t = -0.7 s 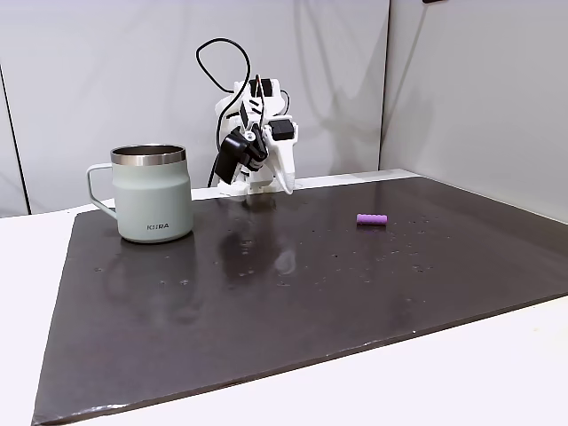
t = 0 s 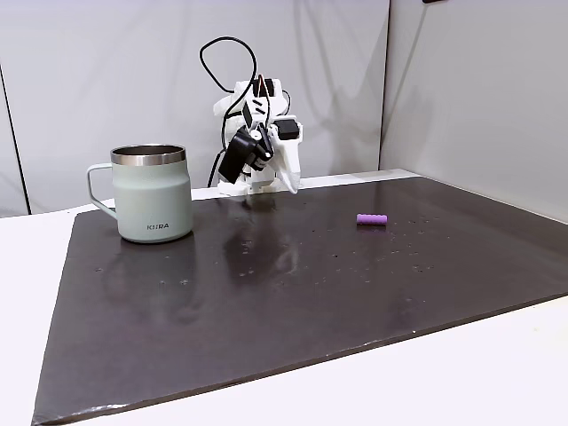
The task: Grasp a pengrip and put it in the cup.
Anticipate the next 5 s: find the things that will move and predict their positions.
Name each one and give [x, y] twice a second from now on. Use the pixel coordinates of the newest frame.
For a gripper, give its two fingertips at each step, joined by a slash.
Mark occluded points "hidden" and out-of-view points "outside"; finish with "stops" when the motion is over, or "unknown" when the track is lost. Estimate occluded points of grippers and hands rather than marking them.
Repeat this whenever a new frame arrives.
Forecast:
purple pen grip: [372, 219] [372, 219] [372, 219] [372, 219] [372, 219] [372, 219] [372, 219] [368, 208] [343, 176] [258, 131] [171, 122]
white robot gripper: [296, 191]/[295, 193] [324, 182]/[321, 184] [351, 178]/[348, 180] [369, 191]/[366, 190] [384, 190]/[376, 188] [379, 209]/[373, 201] [373, 221]/[369, 214] [365, 214]/[364, 209] [339, 180]/[341, 176] [252, 135]/[257, 131] [165, 126]/[172, 122]

